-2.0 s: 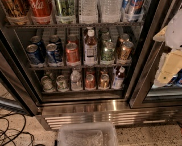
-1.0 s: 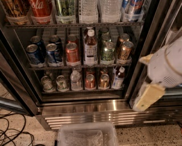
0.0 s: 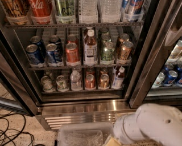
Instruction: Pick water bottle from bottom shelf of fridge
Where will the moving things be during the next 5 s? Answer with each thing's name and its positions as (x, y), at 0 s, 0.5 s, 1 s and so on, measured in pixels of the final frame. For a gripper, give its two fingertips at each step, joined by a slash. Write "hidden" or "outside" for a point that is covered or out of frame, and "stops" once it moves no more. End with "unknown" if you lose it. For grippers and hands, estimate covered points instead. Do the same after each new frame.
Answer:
yellow two-finger gripper: (115, 115)/(101, 145) (115, 134)/(96, 145) (113, 128)/(91, 145) (111, 117)/(87, 145) (112, 115)/(86, 143) (112, 116)/(85, 142) (110, 119)/(82, 143) (108, 112)/(78, 131) (103, 107)/(72, 123) (96, 100)/(64, 117) (89, 93)/(57, 111)

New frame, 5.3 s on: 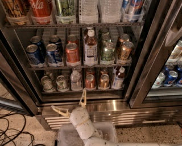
yellow two-finger gripper: (85, 89)/(51, 107) (81, 89)/(53, 102) (77, 90)/(55, 98) (76, 90)/(58, 94) (80, 89)/(61, 92) (84, 88)/(63, 91) (84, 86)/(65, 88) (82, 85)/(64, 88) (82, 84)/(64, 87) (83, 82)/(65, 84) (84, 80)/(67, 82)

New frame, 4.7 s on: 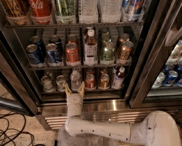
clear water bottle: (76, 80) (76, 80) (76, 80) (77, 79) (77, 80) (78, 80) (77, 80) (78, 82) (79, 83) stops
yellow two-finger gripper: (84, 81)/(66, 83) (84, 80)/(67, 82) (85, 78)/(68, 80) (85, 76)/(68, 77) (85, 76)/(70, 77) (84, 78)/(71, 79) (83, 78)/(72, 79) (84, 79)/(72, 79) (85, 80)/(73, 79) stops

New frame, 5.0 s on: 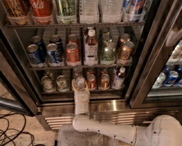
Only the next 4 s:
clear water bottle: (80, 83) (81, 83) (82, 83) (83, 82) (84, 79) (89, 68) (98, 56) (98, 50) (98, 43)
second clear water bottle: (78, 73) (78, 73) (77, 74) (76, 76) (76, 78) (76, 80) stops
yellow two-finger gripper: (86, 80)/(73, 80) (86, 80)/(74, 80) (87, 80)/(74, 80) (89, 79)/(75, 79) (91, 76)/(76, 76) (97, 66)/(79, 66) (107, 55)/(84, 55) (109, 50)/(79, 50) (111, 45)/(75, 46)

